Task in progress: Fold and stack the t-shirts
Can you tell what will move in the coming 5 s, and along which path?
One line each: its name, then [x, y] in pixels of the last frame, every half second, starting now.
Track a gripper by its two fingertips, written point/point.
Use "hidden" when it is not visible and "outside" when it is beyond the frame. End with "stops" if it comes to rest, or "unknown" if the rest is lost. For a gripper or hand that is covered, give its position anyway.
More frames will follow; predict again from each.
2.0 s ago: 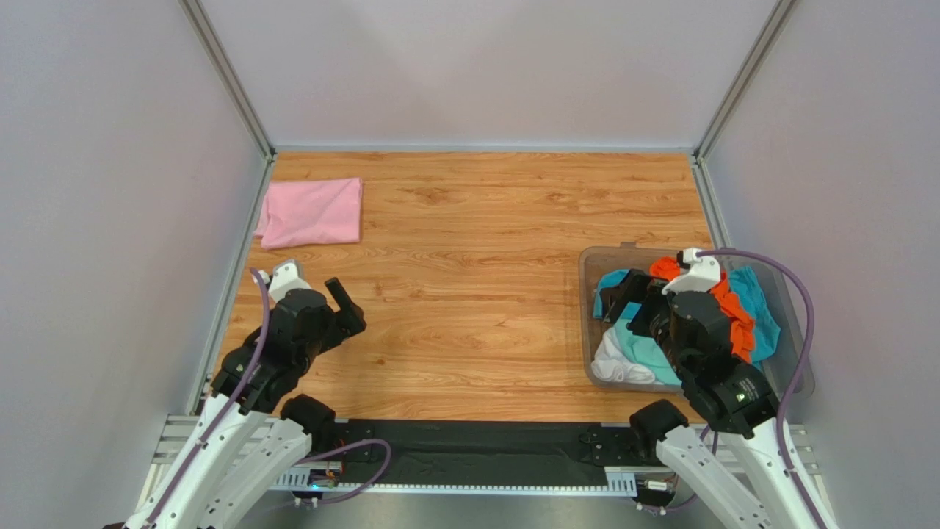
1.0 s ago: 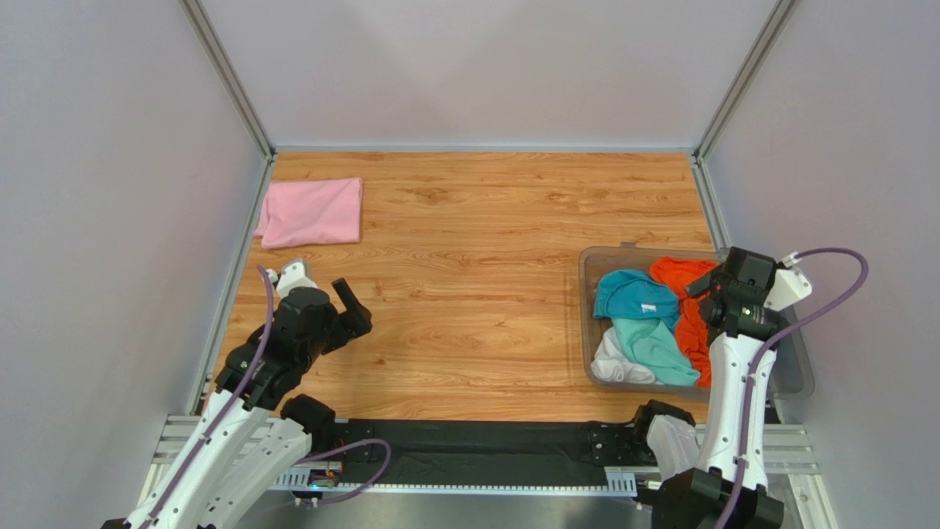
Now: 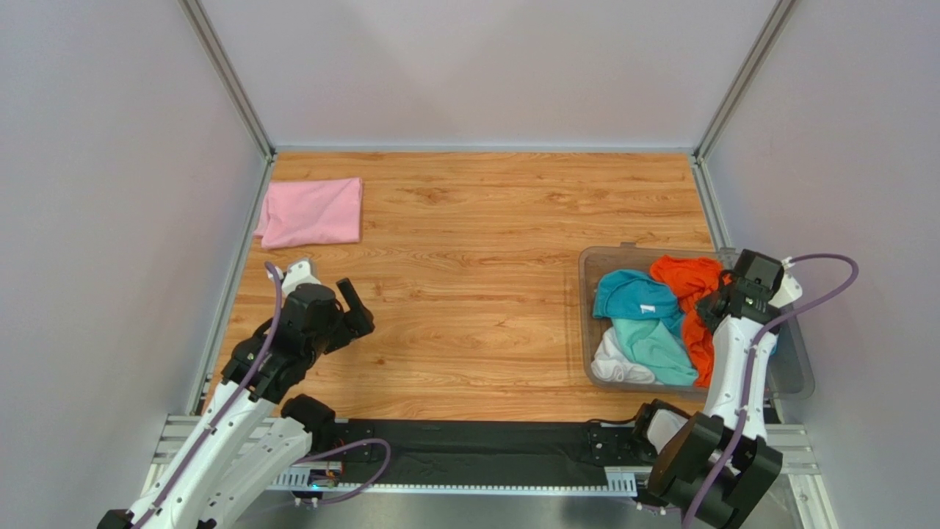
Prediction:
orange t-shirt: [703, 310] [738, 285] [711, 196] [505, 229] [468, 265] [471, 266] [470, 265] [469, 263] [462, 276] [429, 291] [442, 326]
robot's left gripper: [331, 332]/[370, 314] [331, 332]/[370, 314] [331, 331]/[369, 314] [327, 338]/[366, 320] [327, 346]/[365, 326] [361, 329]/[399, 314] [392, 305]/[419, 297] [413, 287]/[413, 287] [371, 246]/[371, 246] [261, 263]/[261, 263] [245, 268]/[245, 268]
robot's right gripper: [707, 314]/[708, 316] [761, 253]/[763, 255] [718, 152]/[720, 153] [511, 181]/[512, 181] [477, 226]/[479, 225] [477, 234]/[519, 228] [489, 266]/[529, 259] [508, 267]/[513, 267] [534, 230]/[534, 230] [583, 236]/[583, 236] [577, 205]/[577, 205]

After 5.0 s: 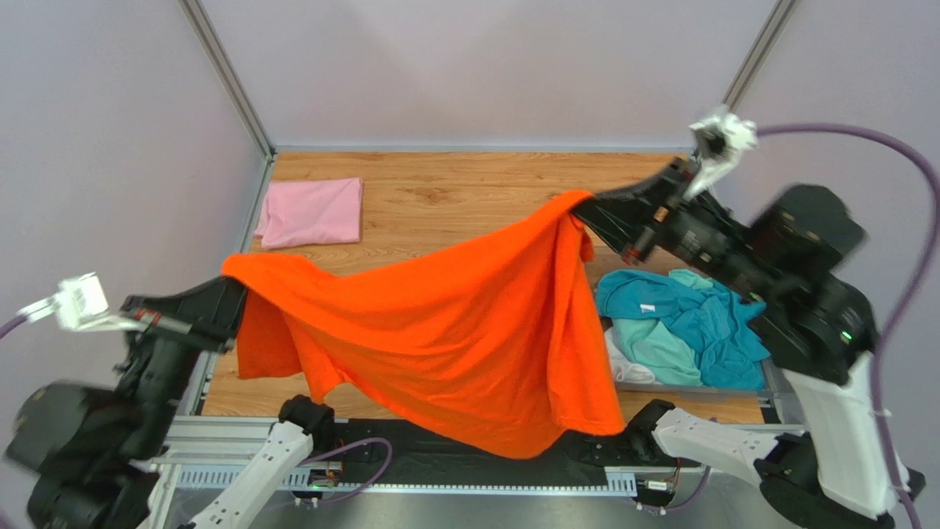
orange t-shirt: [444, 329] [446, 309] [448, 298] stops
robot's left gripper: [252, 261]/[252, 261] [299, 328]/[334, 302] [321, 330]/[354, 304] [351, 298]/[381, 276] [349, 311]/[381, 291] [341, 322]/[374, 301] [329, 338]/[360, 312] [316, 385]/[341, 350] [319, 395]/[345, 360] [323, 395]/[345, 366] [348, 369]/[348, 368]
robot's right gripper: [568, 196]/[568, 196] [474, 245]/[507, 237] [474, 283]/[514, 270] [491, 310]/[515, 301] [515, 288]/[520, 287] [569, 213]/[574, 213] [548, 224]/[558, 224] [518, 329]/[538, 327] [516, 366]/[546, 365] [527, 364]/[559, 364] [538, 361]/[571, 362]

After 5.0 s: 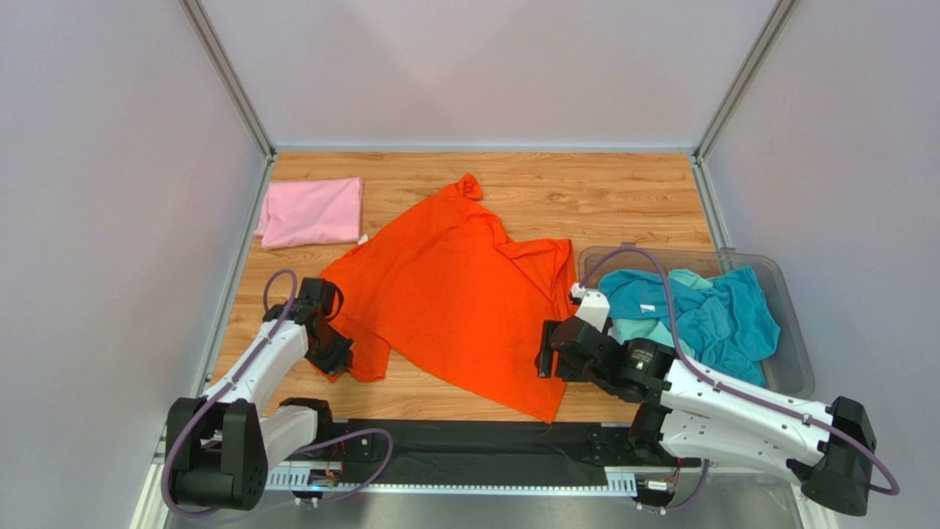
orange t-shirt: [452, 298] [451, 298] [451, 298] [451, 298] [451, 297] [438, 281] [389, 292] [375, 344] [453, 319] [440, 309] [439, 311]
robot's left gripper: [348, 369]/[348, 368] [343, 363]/[343, 363] [339, 365]/[339, 365] [336, 364]/[336, 364] [334, 361]/[334, 361] [317, 291]/[317, 291] [214, 214]/[214, 214] [175, 198]/[175, 198] [335, 189]/[335, 189] [364, 193]/[364, 193] [354, 216]/[354, 216]
robot's right gripper: [538, 361]/[571, 362] [531, 395]/[562, 389] [528, 421]/[548, 411] [536, 414]/[548, 409] [546, 404]/[546, 404] [541, 326]/[541, 326] [603, 258]/[603, 258] [607, 229]/[607, 229] [566, 218]/[566, 218] [542, 209]/[542, 209] [544, 219]/[544, 219]

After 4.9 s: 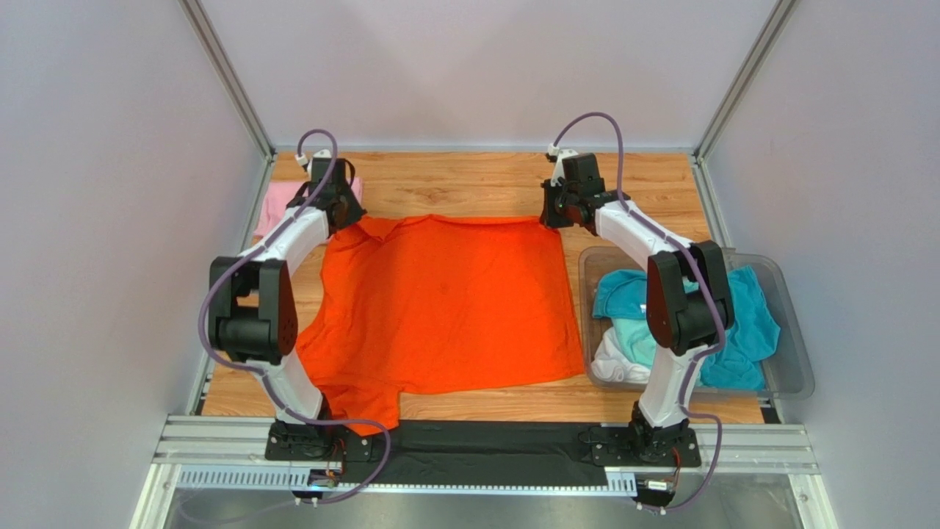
orange t-shirt: [439, 310] [440, 320] [439, 325] stops
robot's left gripper: [355, 215]/[355, 215] [344, 257]/[344, 257] [343, 313]/[343, 313] [325, 340]/[354, 309] [319, 284]/[346, 263] [346, 265]/[349, 262] [338, 258]/[338, 258] [318, 267]/[318, 267] [304, 276]/[311, 268] [285, 267]/[309, 234] [326, 294]/[353, 266]
robot's right gripper: [544, 219]/[544, 219] [551, 220]/[551, 220] [556, 235]/[556, 235] [543, 251]/[565, 245] [525, 238]/[562, 232] [536, 240]/[571, 238] [546, 249]/[570, 247] [558, 249]/[560, 249] [559, 248]/[564, 248] [538, 221]/[577, 222] [503, 254]/[541, 249]

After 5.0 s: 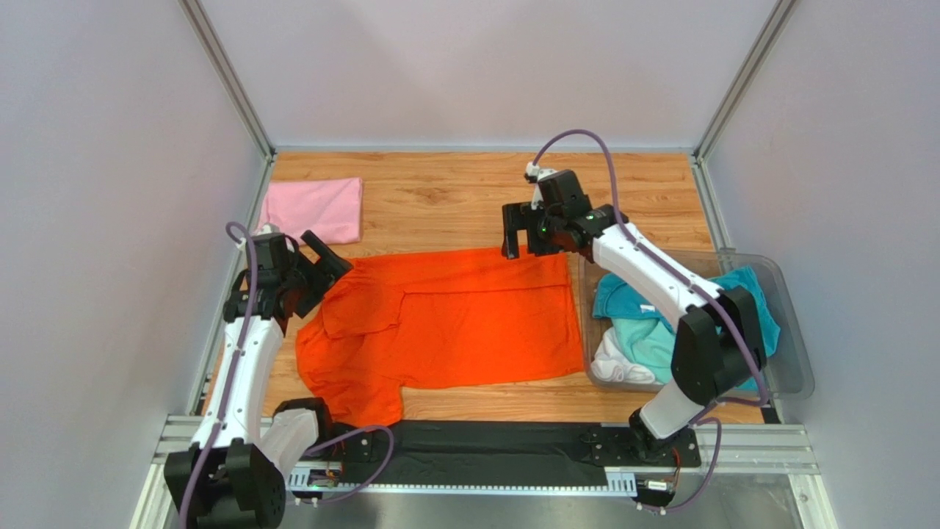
orange t-shirt: [433, 326] [433, 326] [439, 315] [438, 307] stops
robot's left gripper: [324, 294]/[350, 265] [349, 304]/[376, 278] [364, 283]/[393, 261] [360, 272]/[390, 251] [358, 360]/[390, 337] [358, 403]/[390, 378] [349, 401]/[368, 385] [348, 390]/[355, 384] [353, 380]/[353, 380] stops
robot's right gripper: [505, 251]/[543, 246] [503, 273]/[541, 272] [522, 270]/[560, 273] [520, 265]/[558, 265] [506, 275]/[546, 270] [520, 294]/[561, 291] [523, 301]/[564, 298] [532, 303]/[574, 300] [527, 331]/[567, 320] [526, 371]/[560, 358] [538, 377]/[562, 368]

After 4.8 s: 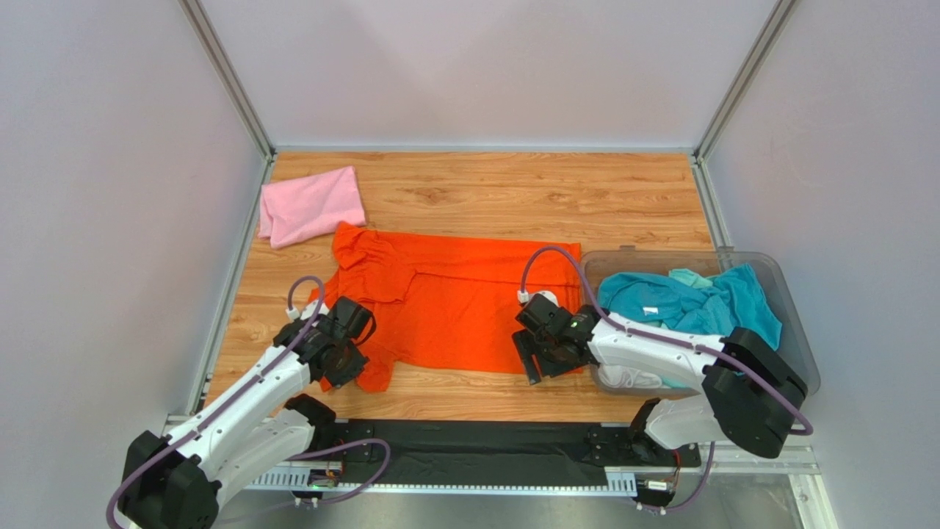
orange t-shirt: [439, 306] [440, 304] [442, 298] [444, 288] [444, 281] stops
robot's left gripper: [355, 373]/[355, 373] [353, 367]/[353, 367] [352, 344]/[352, 344] [352, 304]/[352, 304] [364, 260]/[364, 260] [368, 243]/[382, 238] [354, 255]/[392, 241] [374, 274]/[410, 262] [397, 241]/[430, 226] [391, 232]/[425, 217] [383, 271]/[417, 256]
robot's right gripper: [533, 377]/[563, 366] [548, 371]/[553, 369] [552, 350]/[552, 350] [553, 317]/[553, 317] [558, 303]/[558, 303] [556, 290]/[560, 289] [520, 292]/[560, 282] [518, 309]/[558, 300] [533, 307]/[576, 300] [537, 305]/[581, 298] [503, 271]/[541, 267]

